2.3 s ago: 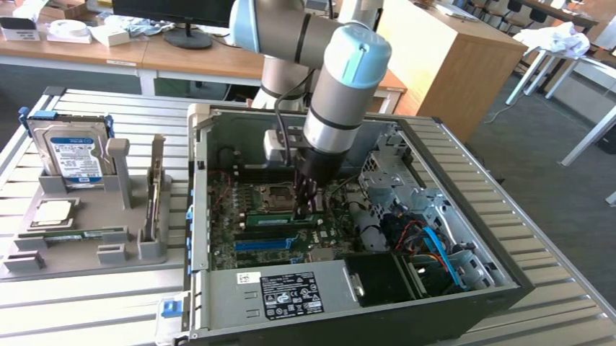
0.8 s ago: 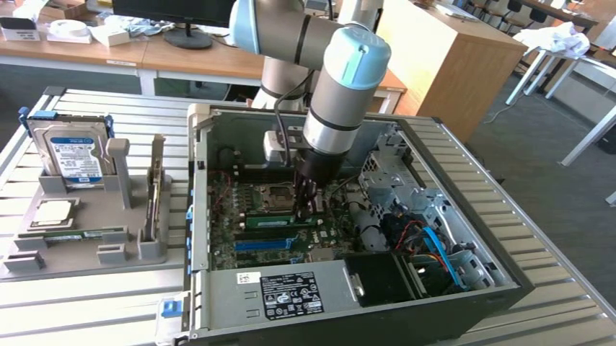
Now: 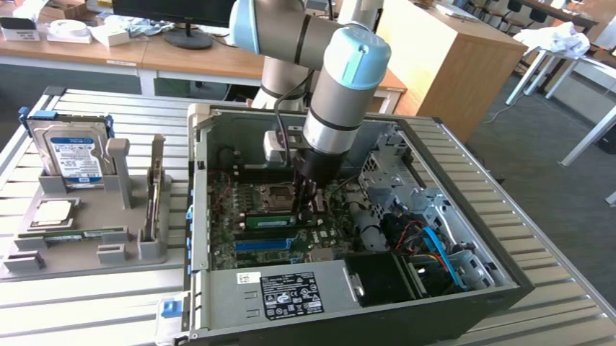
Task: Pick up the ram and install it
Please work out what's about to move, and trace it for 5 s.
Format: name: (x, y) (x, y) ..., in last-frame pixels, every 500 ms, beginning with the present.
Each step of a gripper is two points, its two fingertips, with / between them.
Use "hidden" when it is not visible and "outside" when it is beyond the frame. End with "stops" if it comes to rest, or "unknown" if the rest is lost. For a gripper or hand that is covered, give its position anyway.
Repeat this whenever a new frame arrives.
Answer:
gripper: (297, 214)/(300, 226) (297, 212)/(300, 224) (299, 206)/(302, 218) (301, 198)/(305, 210) (304, 190)/(307, 202) (305, 184)/(309, 196) (307, 178)/(311, 190) (308, 174)/(312, 186) (309, 171)/(313, 183) (310, 169)/(314, 180) (311, 164)/(315, 176)

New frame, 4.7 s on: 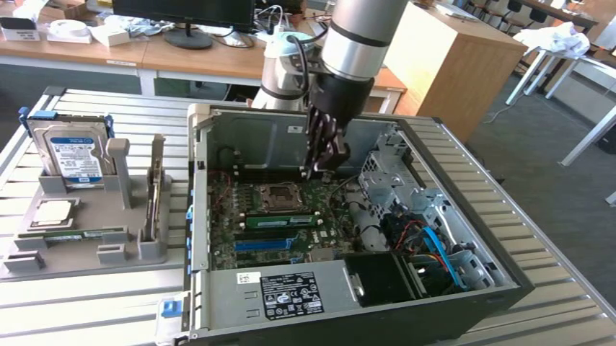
gripper: (311, 167)/(314, 179) (312, 162)/(316, 174) (313, 159)/(317, 170) (314, 156)/(318, 168) (315, 152)/(319, 164) (316, 148)/(320, 160) stops

